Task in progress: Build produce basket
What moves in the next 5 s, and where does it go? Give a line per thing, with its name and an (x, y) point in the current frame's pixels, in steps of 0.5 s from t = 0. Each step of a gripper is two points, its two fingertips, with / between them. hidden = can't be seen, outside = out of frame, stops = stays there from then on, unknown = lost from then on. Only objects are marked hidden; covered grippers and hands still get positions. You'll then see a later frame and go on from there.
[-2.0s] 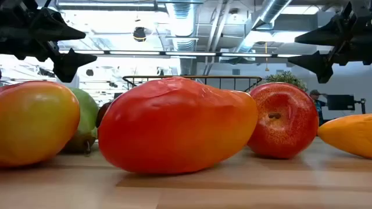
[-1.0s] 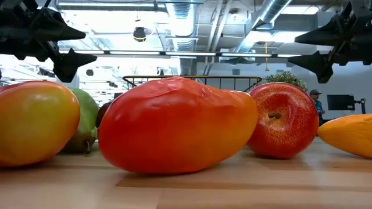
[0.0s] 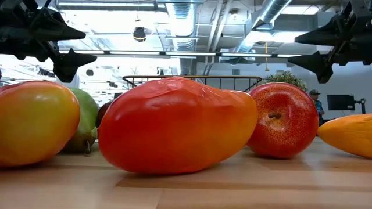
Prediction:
robot's left gripper: (96, 59)/(86, 39) (99, 62)/(93, 40) (100, 66)/(101, 43) (102, 54)/(101, 30) (108, 2)/outside (77, 14)/outside (77, 40)/(63, 18) (97, 57)/(79, 44) (87, 93)/(67, 88) (74, 119)/(51, 118) (72, 121)/(51, 121)
robot's right gripper: (295, 43)/(289, 62) (295, 43)/(289, 62) (295, 43)/(289, 62) (291, 37)/(288, 60) (297, 9)/(291, 35) outside/(298, 5) outside/(291, 20) outside/(290, 24) (295, 7)/(294, 31) stops

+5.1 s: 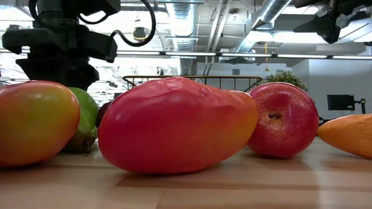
yellow-green pear: hidden hidden (69, 82) (88, 42) (139, 29) (166, 51) (176, 73) (176, 77) hidden hidden hidden
robot's left gripper: (72, 121)/(52, 120) (73, 110)/(57, 106) (78, 84)/(66, 75) (96, 43)/(89, 22) (140, 32)/(150, 18) (165, 53)/(183, 44) (176, 74)/(182, 70) (174, 76)/(172, 75) (170, 92)/(164, 92) (165, 100)/(158, 101) (165, 101)/(158, 100)

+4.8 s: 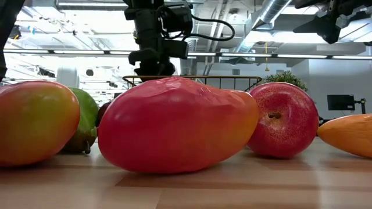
robot's left gripper: (166, 100)/(158, 101) (165, 101)/(156, 100) (164, 101)/(156, 99) (157, 46)/(151, 26) outside (85, 67)/(46, 44) (92, 85)/(79, 68) (84, 89)/(88, 81) (73, 103)/(78, 102) (77, 118)/(77, 123) (75, 120)/(76, 122)

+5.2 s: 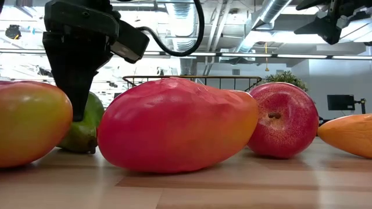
green pear: (76, 121) (104, 81) (161, 42) (177, 64) hidden hidden hidden hidden hidden hidden hidden
robot's left gripper: (74, 118)/(75, 120) (84, 68)/(98, 54) (153, 38)/(173, 19) (164, 78)/(183, 69) (161, 98)/(180, 93) (158, 99)/(180, 94) (160, 95)/(183, 88) (151, 35)/(158, 15) (139, 64)/(140, 47) (142, 97)/(142, 88) (136, 123)/(131, 124)
robot's right gripper: (297, 10)/(296, 34) (297, 11)/(296, 34) (297, 11)/(296, 34) (297, 11)/(296, 34) (297, 11)/(296, 34) (297, 11)/(296, 34) (297, 11)/(296, 34) (297, 11)/(296, 34) (298, 15)/(298, 37) (299, 16)/(299, 39) (300, 18)/(300, 40)

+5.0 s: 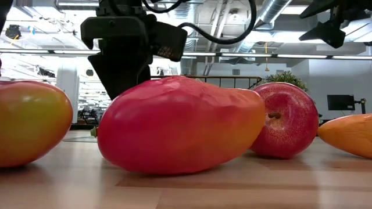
dark red fruit: hidden (128, 120) (152, 40) (188, 27) (191, 50) hidden hidden hidden hidden hidden hidden
red-orange mango: (179, 125) (213, 133) stops
robot's left gripper: (136, 123)/(131, 124) (129, 120)/(129, 118) (142, 56)/(149, 34) (184, 34)/(198, 22) (189, 72)/(206, 66) (189, 98)/(206, 96) (188, 99)/(207, 96) (186, 99)/(207, 96) (218, 66)/(235, 55) (232, 34)/(242, 3) (211, 26)/outside

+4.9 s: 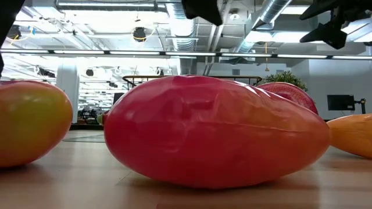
robot's left gripper: (220, 24)/outside (206, 55)/(180, 42) (216, 88)/(193, 86) (215, 106)/(190, 106) (211, 105)/(194, 103) (220, 103)/(211, 101) (212, 113)/(201, 115) (212, 115)/(202, 118) (204, 118)/(195, 122) (210, 102)/(207, 100) (220, 62)/(223, 51)
robot's right gripper: (300, 20)/(301, 42) (300, 21)/(302, 43) (304, 23)/(304, 44) stops

